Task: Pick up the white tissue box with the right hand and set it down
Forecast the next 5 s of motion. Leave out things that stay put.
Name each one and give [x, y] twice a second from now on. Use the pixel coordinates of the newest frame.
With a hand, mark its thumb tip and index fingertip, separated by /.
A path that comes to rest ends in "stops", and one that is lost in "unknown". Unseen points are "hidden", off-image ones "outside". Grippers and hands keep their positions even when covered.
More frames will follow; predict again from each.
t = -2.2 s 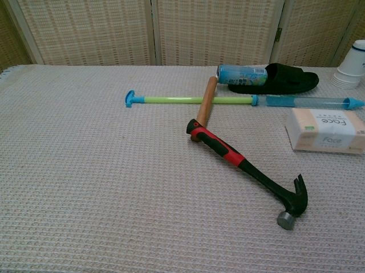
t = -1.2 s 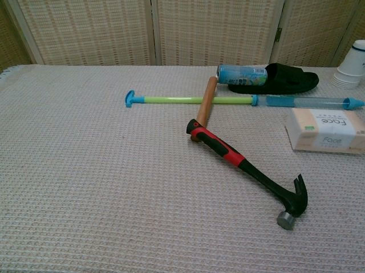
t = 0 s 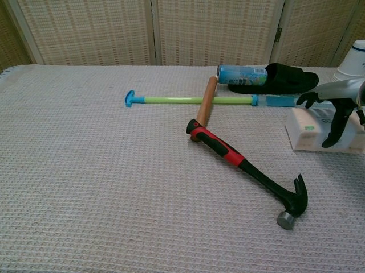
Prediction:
white tissue pack: [327, 130] [332, 135] [308, 114] [309, 73] [290, 115] [296, 119] [299, 120] stops
five-fingered robot hand: [323, 146]/[297, 104] [322, 145]/[302, 116] [296, 118]/[289, 87] [319, 64]/[324, 41] [301, 109]/[303, 85] [306, 117]/[307, 88] [311, 123]/[310, 87] [314, 119]/[305, 69] [319, 105]/[298, 37] [331, 105]/[304, 47] [324, 114]/[297, 65]

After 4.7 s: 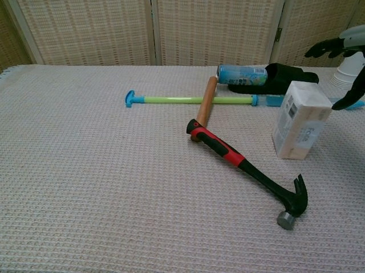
white tissue pack: [301, 119] [301, 119] [301, 119] [301, 119] [301, 119] [297, 111] [270, 74] [279, 98] [290, 119] [301, 129] [308, 133]
five-fingered robot hand: [333, 108]/[305, 56] [318, 117]/[291, 72] [314, 116]/[289, 69] [314, 115]/[292, 70] [313, 113]/[296, 77] [308, 102]/[295, 72] [296, 65]/[290, 38] [306, 95]/[301, 68] [318, 122]/[311, 95] [331, 138]/[316, 109] [339, 142]/[320, 107]

